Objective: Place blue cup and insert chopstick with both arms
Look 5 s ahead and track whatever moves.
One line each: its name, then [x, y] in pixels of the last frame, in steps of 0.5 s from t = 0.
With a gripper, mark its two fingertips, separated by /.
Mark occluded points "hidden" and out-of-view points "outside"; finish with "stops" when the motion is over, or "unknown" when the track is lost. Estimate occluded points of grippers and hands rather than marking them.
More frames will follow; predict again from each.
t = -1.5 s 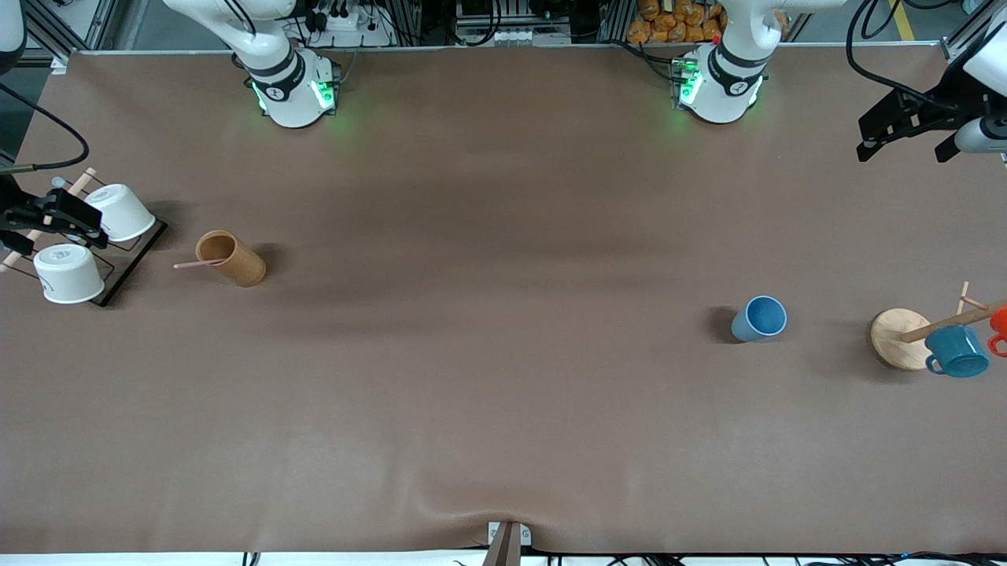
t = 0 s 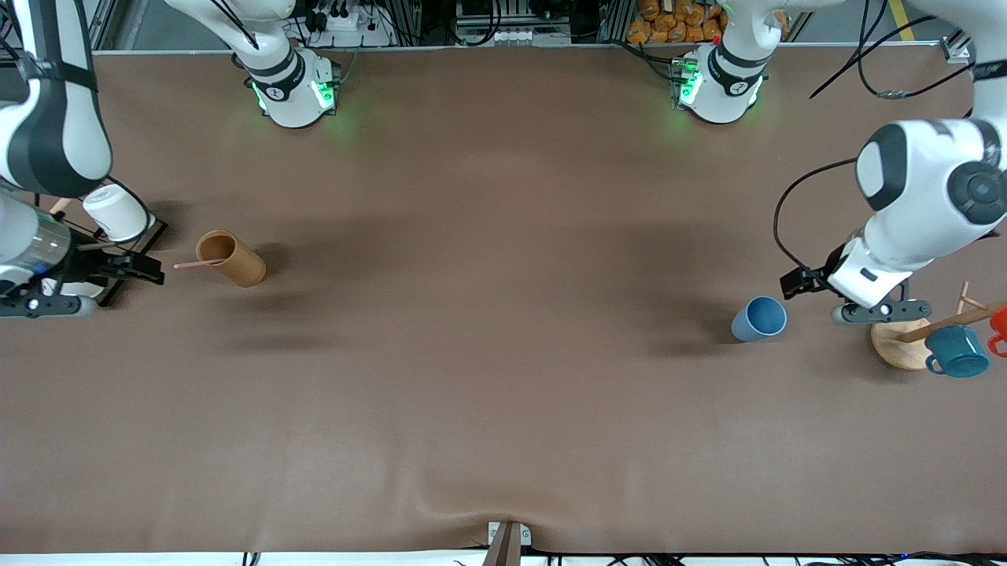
blue cup: [758, 319] [758, 319] [757, 319] [736, 319] [667, 301] [582, 273] [511, 253] [481, 242] stops
pink chopstick: [209, 263] [209, 263] [209, 263] [209, 263] [209, 263] [209, 263] [209, 261] [199, 256] [189, 259] [229, 264] [347, 259]
robot's left gripper: [788, 296]/[837, 293] [770, 315]/[814, 312] [772, 319]/[789, 318] [765, 321]/[768, 321] [693, 304]/[696, 304] [597, 268]/[599, 268] [525, 245]/[527, 244] [495, 234]/[498, 234] [488, 235]/[501, 233] [474, 234]/[518, 223] [547, 245]/[596, 230]
robot's right gripper: [105, 281]/[158, 279] [136, 280]/[176, 280] [157, 276]/[191, 279] [173, 269]/[194, 272] [183, 265]/[197, 266] [184, 267]/[191, 268] [185, 265]/[189, 266] [174, 261]/[178, 261] [140, 262]/[145, 262] [187, 262]/[193, 262] [317, 259]/[322, 260]

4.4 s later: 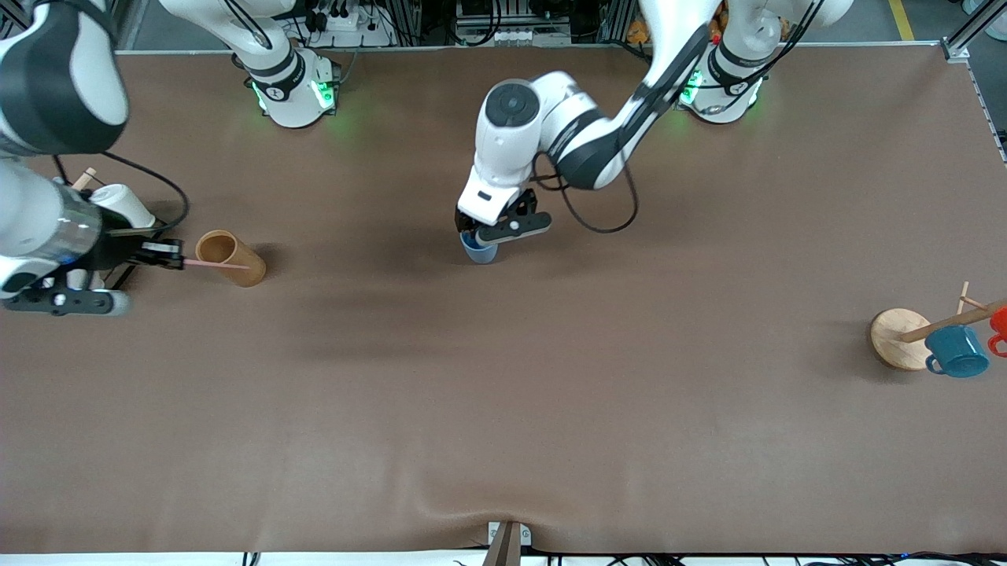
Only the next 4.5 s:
pink chopstick: [209, 264] [326, 261] [446, 250] [461, 247] [472, 245] stops
robot's left gripper: [472, 234]/[511, 225] [532, 242]/[581, 227] [616, 250]/[670, 235] [688, 264]/[745, 251] [745, 258]/[804, 246] [797, 238]/[861, 229] [858, 228]/[926, 224] [854, 203]/[922, 200] [857, 189]/[926, 185] [862, 184]/[932, 180]
robot's right gripper: [173, 263]/[179, 263] [294, 259]/[299, 261] [422, 241]/[426, 243] [446, 224]/[451, 226] [449, 221]/[471, 233] [416, 224]/[458, 252] [298, 254]/[347, 274] [185, 291]/[240, 296] [84, 291]/[143, 288] [67, 234]/[126, 232]

